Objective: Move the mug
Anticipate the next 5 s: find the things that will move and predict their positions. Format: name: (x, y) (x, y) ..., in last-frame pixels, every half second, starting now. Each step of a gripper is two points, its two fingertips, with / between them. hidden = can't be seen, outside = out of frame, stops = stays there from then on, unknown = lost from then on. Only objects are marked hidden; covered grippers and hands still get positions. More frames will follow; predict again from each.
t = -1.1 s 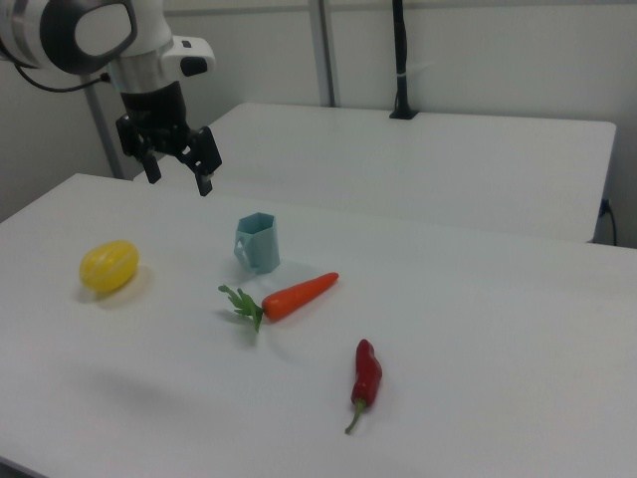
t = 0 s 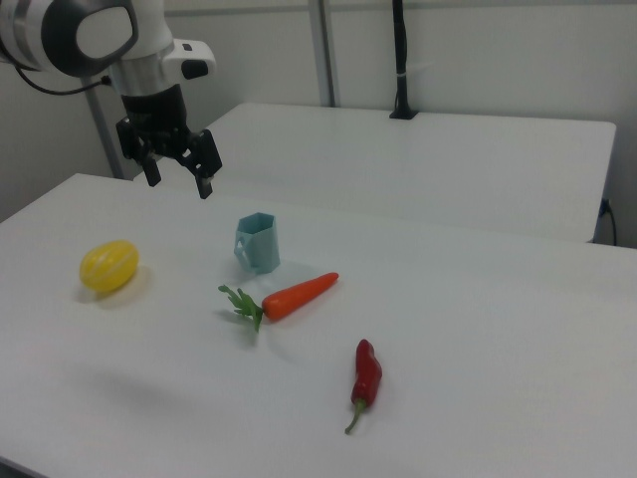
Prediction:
light blue hexagonal mug: (257, 243) (257, 243) (257, 243) (257, 243) (257, 243) (257, 243) (257, 243) (257, 242) (258, 237) (259, 232) (255, 213)
gripper: (208, 196)/(162, 186) (217, 190)/(174, 179) (229, 199)/(189, 187) (242, 215)/(203, 204) (251, 227)/(214, 217) (254, 239)/(225, 231) (254, 249)/(228, 243) (263, 260)/(238, 254) (258, 262)/(248, 260) (258, 262)/(248, 260) (254, 232)/(244, 230)

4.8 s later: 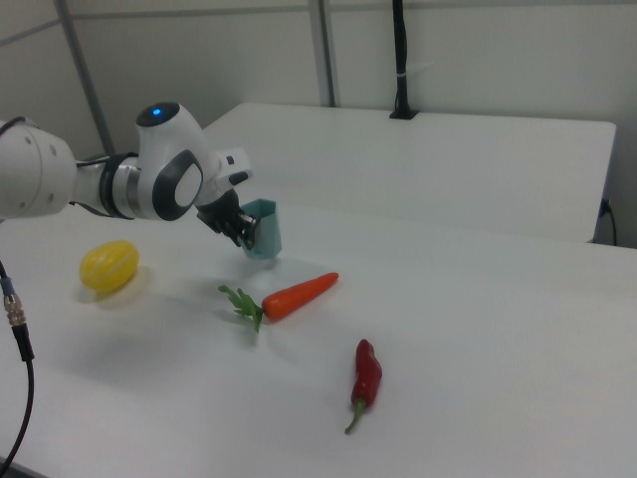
light blue hexagonal mug: (260, 229) (248, 190) (233, 223) (219, 268) (204, 313) (205, 336) (207, 354) stops
gripper: (258, 249)/(248, 247) (242, 206)/(231, 204) (213, 196)/(202, 194) (197, 258)/(184, 256) (197, 327)/(182, 324) (204, 368)/(190, 366) (204, 371)/(190, 368) (216, 380)/(175, 372) (207, 337)/(155, 327) (171, 243)/(117, 229) (138, 213)/(95, 197)

